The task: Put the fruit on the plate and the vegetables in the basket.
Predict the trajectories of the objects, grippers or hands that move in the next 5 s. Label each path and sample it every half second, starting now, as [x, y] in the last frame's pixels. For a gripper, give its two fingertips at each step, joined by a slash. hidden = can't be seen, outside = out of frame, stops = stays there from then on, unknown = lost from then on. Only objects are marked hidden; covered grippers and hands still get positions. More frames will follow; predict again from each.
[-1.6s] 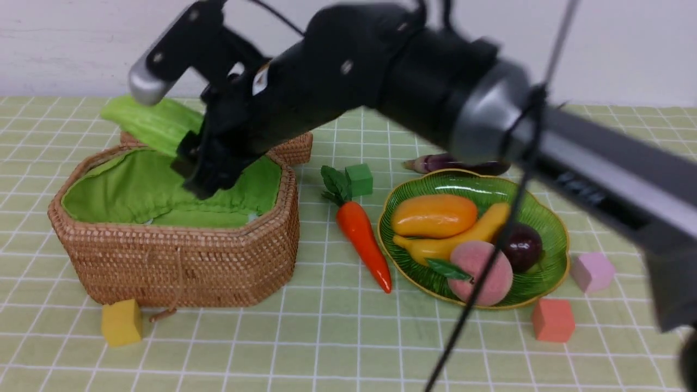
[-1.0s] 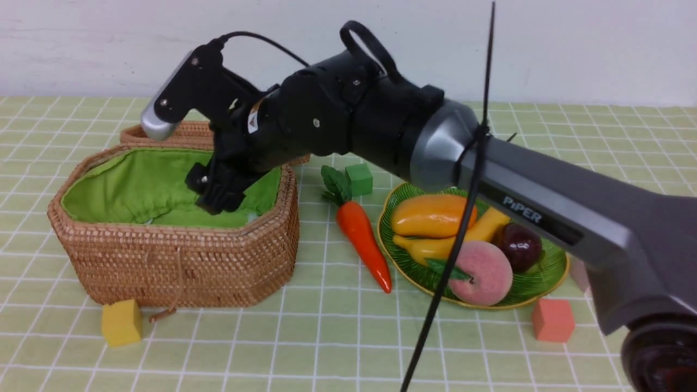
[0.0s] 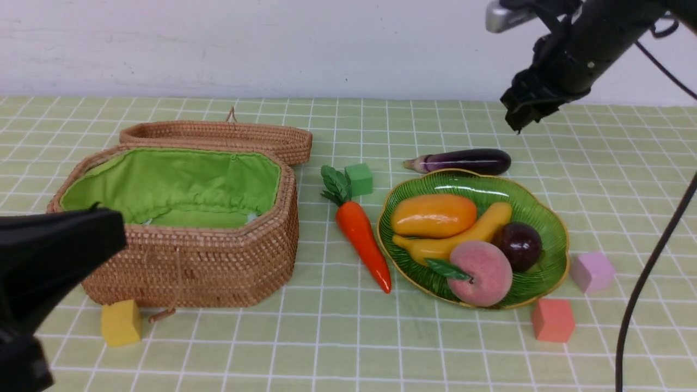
purple eggplant: [461, 162] [461, 162] [461, 162] [461, 162] [461, 162] [461, 162] [461, 162] [461, 161] [457, 159] [457, 155] [462, 127]
robot's left gripper: [113, 225]/[115, 226] [131, 214]/[133, 215] [130, 221]/[132, 222] [126, 233]/[129, 234] [122, 245]/[125, 246] stops
robot's right gripper: [508, 123]/[527, 114] [498, 153]/[529, 130] [479, 102]/[517, 112] [463, 132]/[497, 115] [505, 149]/[523, 118] [489, 164]/[501, 132] [484, 173]/[496, 144] [491, 173]/[504, 145] [486, 175]/[495, 151] [486, 174]/[494, 152] [493, 144]/[503, 122]

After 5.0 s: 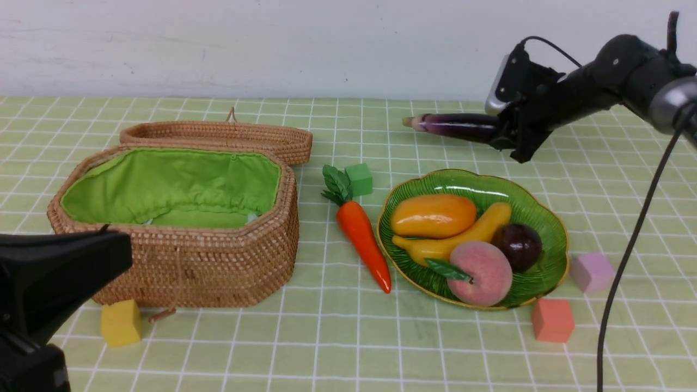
purple eggplant: [462, 127] [468, 121] [474, 115] [342, 114] [177, 115] [159, 155] [189, 204] [201, 220] stops
robot's left gripper: [122, 247]/[124, 248] [122, 247]/[124, 248] [111, 243]/[113, 244] [54, 245]/[57, 246] outside outside outside outside outside outside outside
robot's right gripper: [493, 144]/[503, 122] [511, 139]/[524, 120] [516, 132]/[531, 116] [413, 110]/[432, 90] [216, 138]/[241, 110] [205, 185]/[227, 158] [210, 182]/[245, 144] [332, 121]/[333, 121] [362, 230]/[386, 222] [329, 210]/[367, 193] [326, 226]/[362, 206]

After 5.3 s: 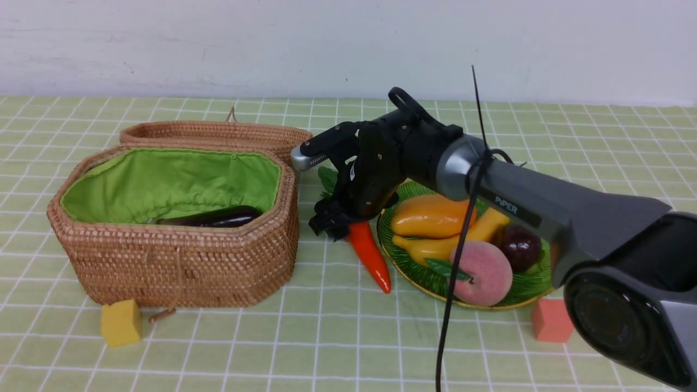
orange carrot with green leaves: [357, 229] [357, 230] [357, 232] [357, 232] [357, 232] [357, 232] [358, 227] [364, 205] [373, 155] [332, 144] [216, 126]
robot's left gripper: outside outside outside [74, 356]/[74, 356] [100, 330]/[100, 331] [92, 309]/[92, 309] [99, 320]/[99, 320] [102, 324]/[102, 324] [93, 325]/[93, 325] outside outside
robot's right gripper: [328, 232]/[361, 213] [332, 230]/[357, 215] [334, 230]/[359, 216] [335, 231]/[360, 216] [335, 232]/[360, 217] [335, 232]/[360, 217] [336, 233]/[361, 218] [337, 204]/[364, 189] [350, 151]/[381, 137] [313, 135]/[347, 123] [149, 105]/[187, 79]

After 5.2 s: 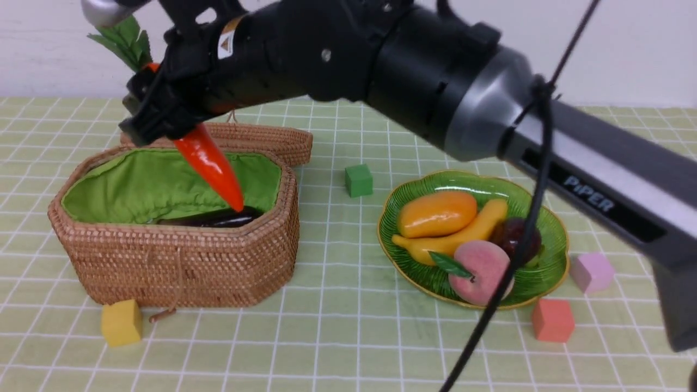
orange carrot with green leaves: [176, 120] [169, 155] [170, 155] [181, 164] [183, 170] [184, 189] [185, 208] stops
robot's left gripper: outside outside outside outside outside outside outside outside outside [44, 384]/[44, 384] outside
robot's right gripper: [134, 102]/[172, 76] [134, 148]/[164, 118] [138, 147]/[163, 115] [150, 160]/[174, 128] [155, 168]/[178, 136] [155, 168]/[178, 136] [151, 177]/[188, 127] [258, 150]/[276, 139] [457, 289]/[459, 288] [644, 385]/[647, 383] [680, 358]/[684, 356]

